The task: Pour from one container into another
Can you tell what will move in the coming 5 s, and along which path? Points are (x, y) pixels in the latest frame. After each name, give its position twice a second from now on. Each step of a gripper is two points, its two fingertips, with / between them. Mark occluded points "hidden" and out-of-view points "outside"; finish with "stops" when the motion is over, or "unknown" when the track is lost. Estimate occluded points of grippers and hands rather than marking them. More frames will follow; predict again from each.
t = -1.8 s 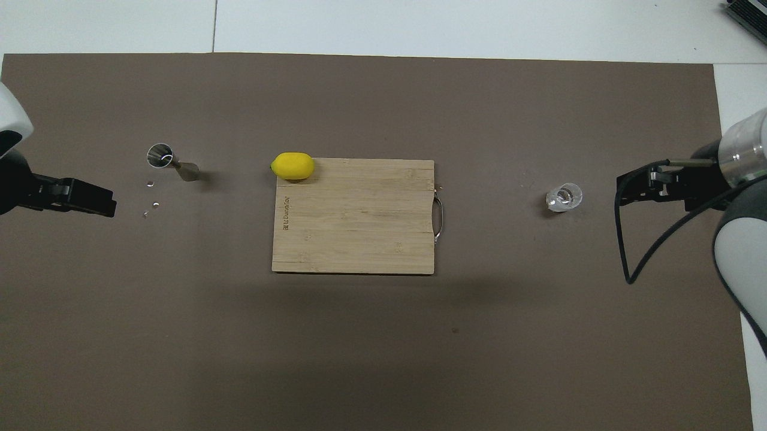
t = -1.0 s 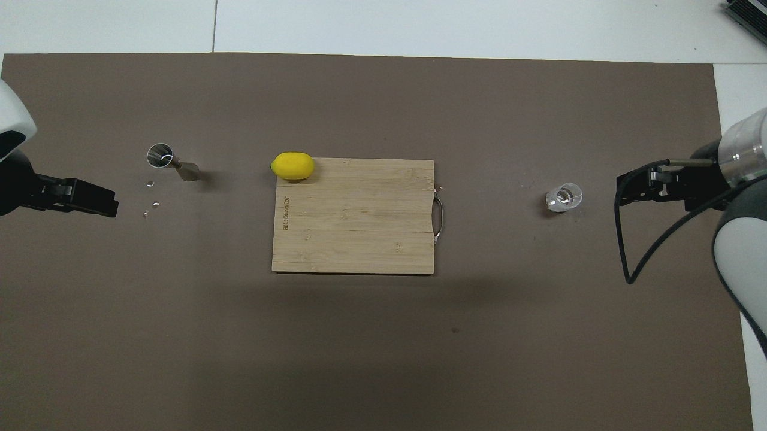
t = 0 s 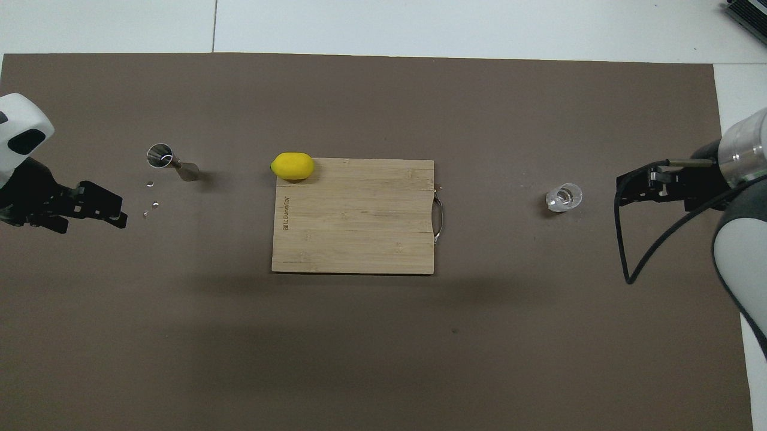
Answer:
metal jigger: (171, 163) (171, 163) (171, 163) (171, 163) (171, 163) (171, 163) (171, 163) (171, 163) (171, 162) (172, 155) (205, 141)
robot's left gripper: (120, 211)/(70, 232) (123, 167)/(106, 218) (109, 139)/(125, 186) (118, 144)/(140, 182) (132, 139)/(156, 174) (139, 136)/(165, 169) (143, 137)/(167, 167) (149, 137)/(171, 165) (150, 141)/(169, 165) (155, 143)/(169, 160) (186, 113)/(198, 135)

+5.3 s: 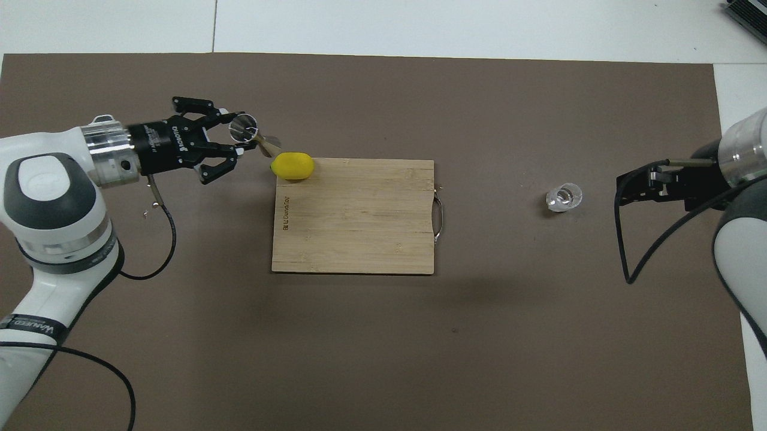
metal jigger: (253, 134) (344, 150) (392, 182) stops
robot's left gripper: (254, 119)/(263, 143) (345, 134)/(355, 159) (387, 167)/(397, 190) (391, 174)/(400, 196) (385, 168)/(399, 202) (386, 166)/(403, 213) (330, 169)/(331, 220) (252, 144)/(240, 193) (183, 110)/(162, 159) (153, 120)/(113, 157) (144, 181)/(86, 188)
robot's right gripper: (686, 203)/(622, 198) (686, 203)/(622, 198) (686, 203)/(622, 198) (686, 203)/(622, 198) (712, 200)/(648, 190) (684, 204)/(640, 163) (640, 200)/(621, 152) (613, 206)/(603, 163) (597, 216)/(588, 176) (577, 221)/(567, 182) (571, 225)/(561, 187)

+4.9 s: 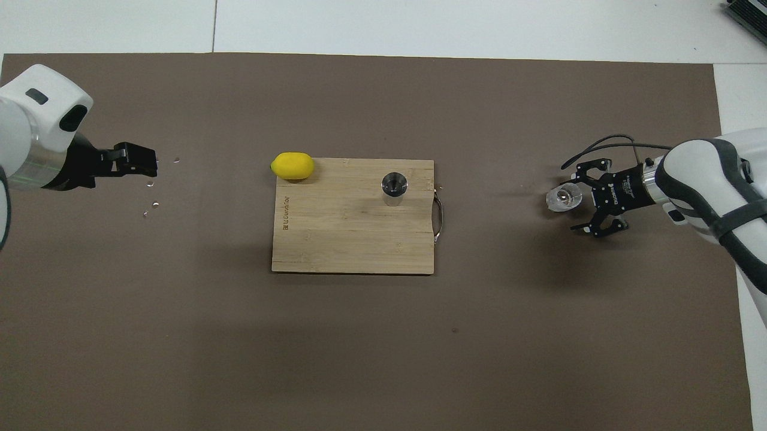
small clear glass: (563, 198) (561, 201) (535, 190) (493, 181) (447, 166) (425, 159) (411, 168) (410, 173) hidden hidden hidden
robot's left gripper: (150, 166)/(94, 178) (117, 214)/(56, 214) (116, 215)/(52, 213) (104, 208)/(39, 208) stops
robot's right gripper: (572, 226)/(562, 187) (561, 212)/(557, 191) (550, 201)/(547, 178) (488, 194)/(488, 171) (444, 181)/(448, 157) (428, 172)/(432, 147) (418, 181)/(418, 155) (426, 184)/(422, 159) (431, 181)/(424, 155) (427, 181)/(419, 156) (427, 180)/(418, 155)

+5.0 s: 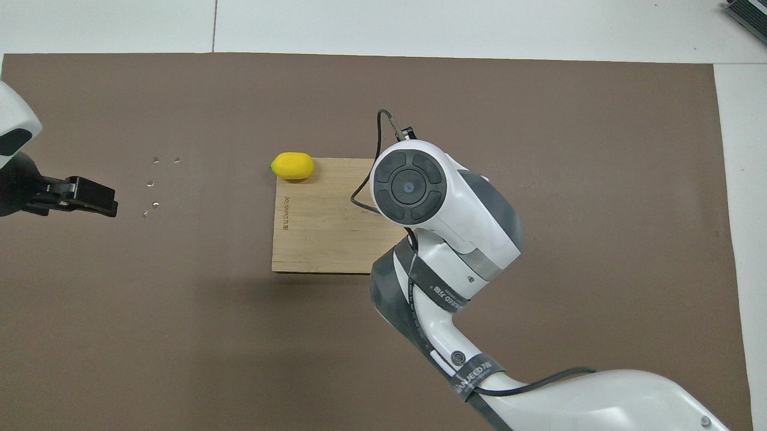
small clear glass: hidden hidden hidden hidden hidden hidden hidden (471, 163) (527, 177) (574, 195) (589, 203)
robot's right gripper: (427, 180)/(418, 155) (425, 180)/(415, 156) (426, 180)/(415, 156) (427, 181)/(416, 157) (426, 182)/(416, 158) (426, 184)/(419, 159) (432, 181)/(429, 156) (481, 176)/(480, 152) (536, 194)/(534, 172) (586, 211)/(583, 189) (590, 221)/(584, 189)

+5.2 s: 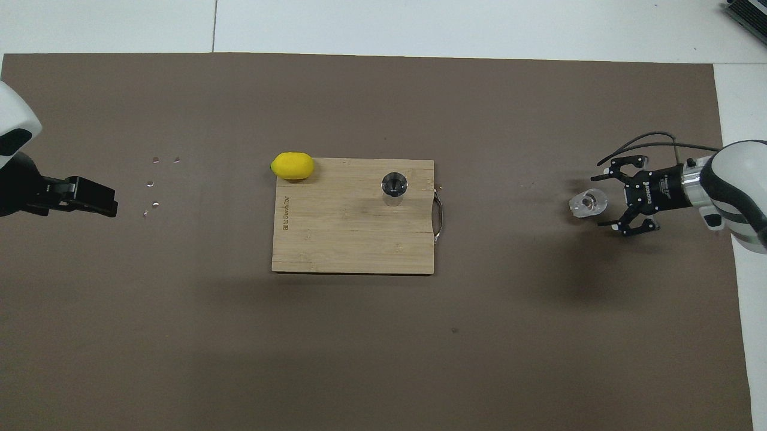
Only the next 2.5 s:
robot's right gripper: (600, 222)/(594, 180) (638, 220)/(617, 180) (615, 231)/(575, 206) (606, 210)/(558, 197) (653, 194)/(596, 181) (670, 207)/(609, 196)

